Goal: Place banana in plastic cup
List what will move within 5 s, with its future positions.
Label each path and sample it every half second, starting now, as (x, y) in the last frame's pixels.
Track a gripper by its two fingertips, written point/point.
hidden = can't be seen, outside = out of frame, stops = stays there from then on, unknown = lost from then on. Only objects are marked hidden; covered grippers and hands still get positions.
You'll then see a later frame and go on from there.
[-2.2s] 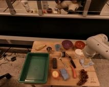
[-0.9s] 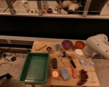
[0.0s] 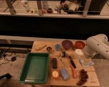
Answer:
robot's right gripper: (85, 64)/(82, 52) (85, 64)/(82, 52) (85, 64)/(82, 52) (84, 64)/(81, 51) (77, 62)/(74, 49) (71, 59)/(69, 46) (66, 56)/(64, 44) (66, 56)/(64, 45) (66, 56)/(63, 45) (58, 56)/(55, 45) (52, 55)/(49, 43)

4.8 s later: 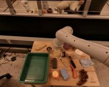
robot's right gripper: (54, 55)/(51, 44) (50, 53)/(47, 42) (47, 51)/(45, 41) (47, 51)/(45, 41) (44, 51)/(41, 41) (41, 49)/(39, 40) (41, 49)/(39, 40) (39, 48)/(37, 39) (40, 49)/(38, 40) (40, 49)/(39, 41) (40, 49)/(39, 41)

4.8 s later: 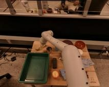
yellow banana: (41, 48) (41, 48) (41, 48) (41, 48) (41, 47) (41, 46) (41, 43) (43, 40) (46, 40) (49, 40) (51, 41)
robot's right gripper: (40, 49)/(39, 41) (40, 50)/(39, 41) (39, 50)/(39, 42) (39, 49)/(39, 44) (39, 49)/(39, 45) (39, 47)/(39, 46) (39, 43)/(39, 43) (42, 41)/(42, 40) (44, 40)/(44, 39) (47, 40)/(47, 40) (49, 41)/(49, 40)

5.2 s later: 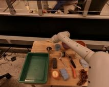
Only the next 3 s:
yellow banana: (52, 41) (54, 42) (56, 42) (57, 43) stops
robot's right gripper: (50, 41)/(50, 40) (52, 42)/(53, 41) (54, 43)/(54, 42) (55, 43)/(55, 43) stops

